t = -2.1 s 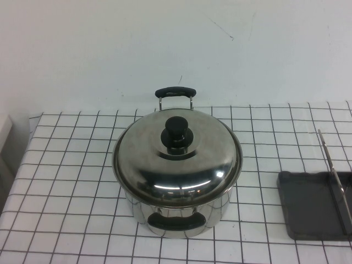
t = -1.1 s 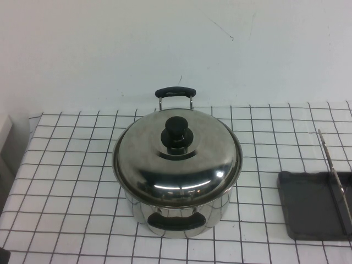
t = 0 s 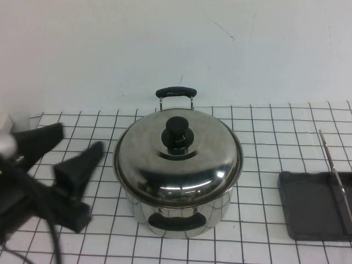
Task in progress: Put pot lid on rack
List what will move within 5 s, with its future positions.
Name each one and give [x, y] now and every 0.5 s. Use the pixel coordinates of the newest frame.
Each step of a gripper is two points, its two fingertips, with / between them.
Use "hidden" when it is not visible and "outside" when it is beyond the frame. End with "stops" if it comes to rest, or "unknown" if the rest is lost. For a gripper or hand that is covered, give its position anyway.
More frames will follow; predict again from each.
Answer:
steel pot lid with black knob: [177, 155] [177, 155] [184, 147] [197, 133] [209, 119] [227, 118] [246, 120] [265, 123] [274, 117] [283, 111] [310, 91]
robot's left gripper: [63, 128]/[94, 141] [168, 109]/[203, 126] [171, 107]/[205, 118] [174, 112]/[193, 115] [182, 63]/[201, 68] [231, 74]/[244, 74] [237, 63]/[250, 62] [241, 60]/[254, 60] [243, 58]/[257, 61] [249, 60]/[262, 62] [257, 75]/[276, 80]
robot's right gripper: outside outside outside outside outside outside outside [328, 106]/[344, 109] [285, 80]/[294, 86] [293, 56]/[299, 59] [295, 55]/[297, 56]

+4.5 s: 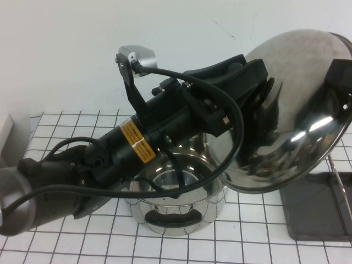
steel pot lid with black knob: [283, 111] [310, 91] [336, 101] [347, 133] [345, 148] [347, 156] [349, 161] stops
robot's left gripper: [249, 60]/[262, 62] [257, 75]/[276, 80] [229, 88]/[239, 92] [201, 117]/[202, 117] [202, 126]/[202, 126] [184, 139]/[184, 139] [95, 139]/[95, 139] outside [13, 238]/[13, 238] outside outside
robot's right gripper: [293, 56]/[299, 59] [295, 55]/[297, 56] [302, 68]/[302, 68] [314, 93]/[315, 94] [311, 100]/[317, 102] [317, 102]/[329, 101] outside outside outside outside outside

